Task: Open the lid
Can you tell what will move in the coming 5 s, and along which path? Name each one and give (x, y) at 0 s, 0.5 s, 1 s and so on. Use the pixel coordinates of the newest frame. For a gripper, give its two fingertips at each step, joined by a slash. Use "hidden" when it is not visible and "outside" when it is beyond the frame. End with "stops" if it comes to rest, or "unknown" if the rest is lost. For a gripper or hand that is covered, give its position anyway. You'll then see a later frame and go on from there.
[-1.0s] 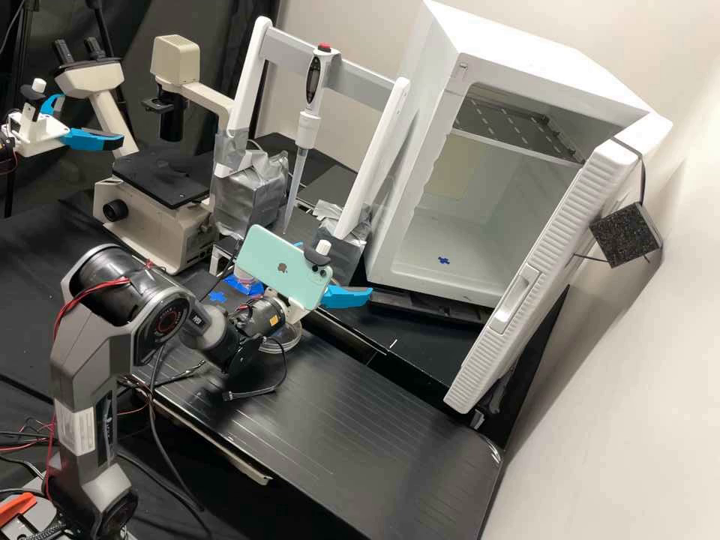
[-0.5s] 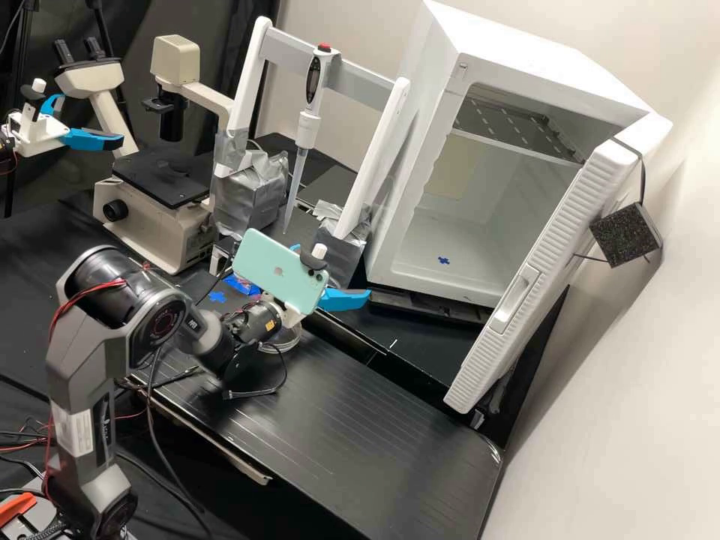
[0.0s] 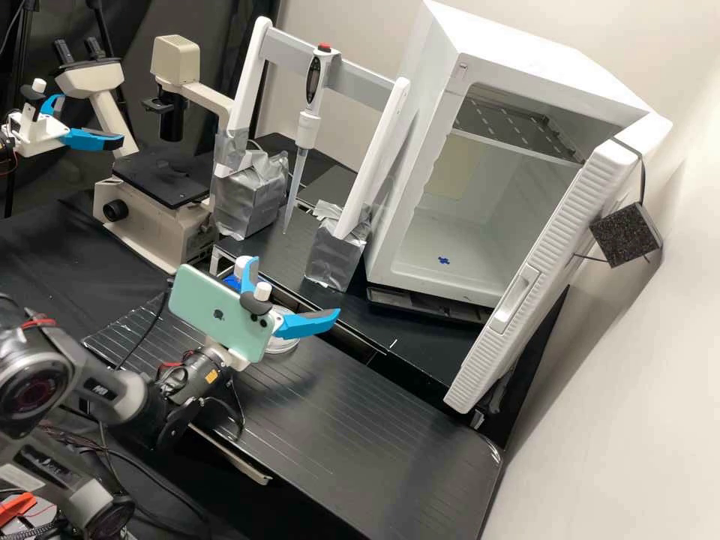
clear petri dish lid: (272, 326) (272, 326) (272, 326) (272, 326) (272, 326) (267, 324) (280, 320) (293, 316) (311, 327) (338, 361) (336, 363)
right gripper: (257, 258)/(340, 310) (232, 277)/(319, 315) (231, 293)/(319, 333) (229, 296)/(316, 336) (238, 297)/(309, 331) (241, 296)/(302, 323) (256, 294)/(314, 321) (272, 292)/(327, 319) (293, 301)/(344, 335) (324, 328)/(369, 376) (320, 329)/(368, 375)

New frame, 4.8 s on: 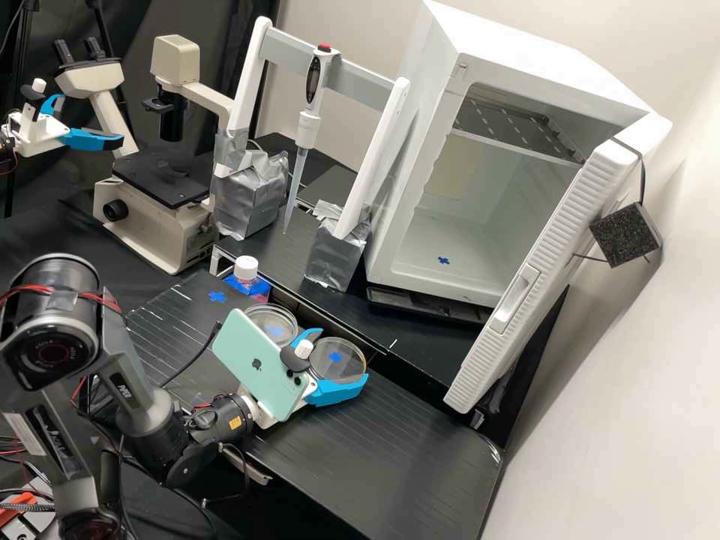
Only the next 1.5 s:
right gripper: (322, 330)/(368, 375) (317, 327)/(368, 375) (317, 321)/(377, 383) (301, 281)/(376, 351)

